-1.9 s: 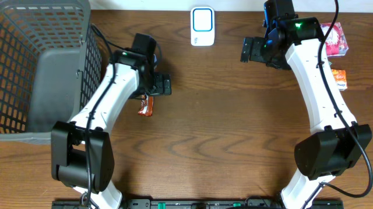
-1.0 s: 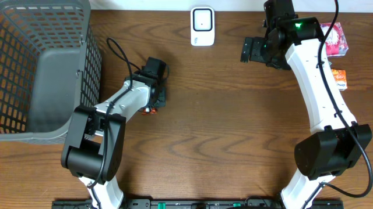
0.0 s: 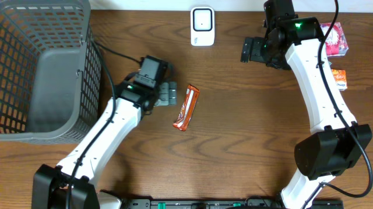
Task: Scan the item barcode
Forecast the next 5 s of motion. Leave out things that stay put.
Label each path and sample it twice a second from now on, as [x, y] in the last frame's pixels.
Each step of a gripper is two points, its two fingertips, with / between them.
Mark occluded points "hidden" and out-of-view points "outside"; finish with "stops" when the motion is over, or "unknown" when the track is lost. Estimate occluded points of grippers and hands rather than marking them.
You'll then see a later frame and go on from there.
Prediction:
red-orange candy bar: [186, 107] [186, 107] [186, 107] [186, 107] [186, 107] [189, 110] [195, 109] [198, 109] [198, 109] [203, 106] [210, 103]
robot's left gripper: [140, 91]/[168, 92] [123, 100]/[152, 99] stops
robot's right gripper: [245, 57]/[275, 62] [240, 50]/[268, 59] [220, 72]/[246, 77] [208, 89]/[226, 95] [188, 104]/[203, 114] [194, 114]/[195, 114] [210, 107]/[210, 107] [190, 98]/[206, 96] [188, 111]/[204, 108] [201, 108]/[201, 108] [206, 85]/[206, 85]

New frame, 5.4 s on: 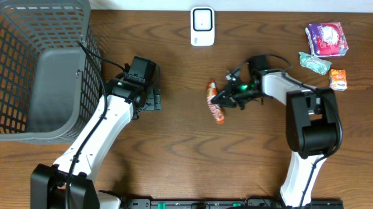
red-orange candy bar: [215, 102] [226, 102] [226, 102] [212, 85] [195, 64] [188, 55] [188, 56] [188, 56] hidden [223, 17] [289, 53]
robot's right gripper: [212, 101]/[213, 102] [235, 81]/[248, 85] [220, 102]/[236, 100] [222, 103]/[222, 103] [200, 31]/[200, 31] [196, 36]/[200, 36] [188, 60]/[197, 59] [191, 56]/[191, 56] [213, 5]/[213, 5] [218, 24]/[218, 24] [314, 44]/[314, 45]

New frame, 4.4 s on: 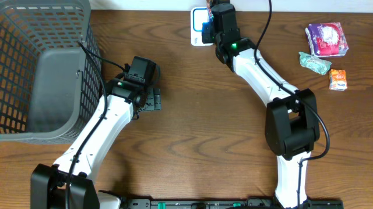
red-orange candy bar: [210, 9] [276, 46] [329, 83] stops
robot's right gripper: [213, 22]/[213, 22] [298, 36]/[298, 36] [315, 51]/[342, 64] [307, 43]/[340, 58] [262, 82]/[297, 87] [258, 104]/[291, 109] [258, 104]/[292, 109] [261, 108]/[294, 113] [269, 118]/[299, 122] [266, 119]/[296, 119] [266, 119]/[297, 118]

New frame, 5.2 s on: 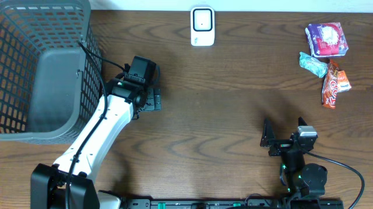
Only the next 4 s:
robot's left gripper: [123, 101]/[152, 100] [123, 101]/[152, 100] [118, 93]/[148, 90] [110, 106]/[140, 109] [103, 114]/[134, 117] [96, 113]/[128, 115] [99, 117]/[130, 118] stops

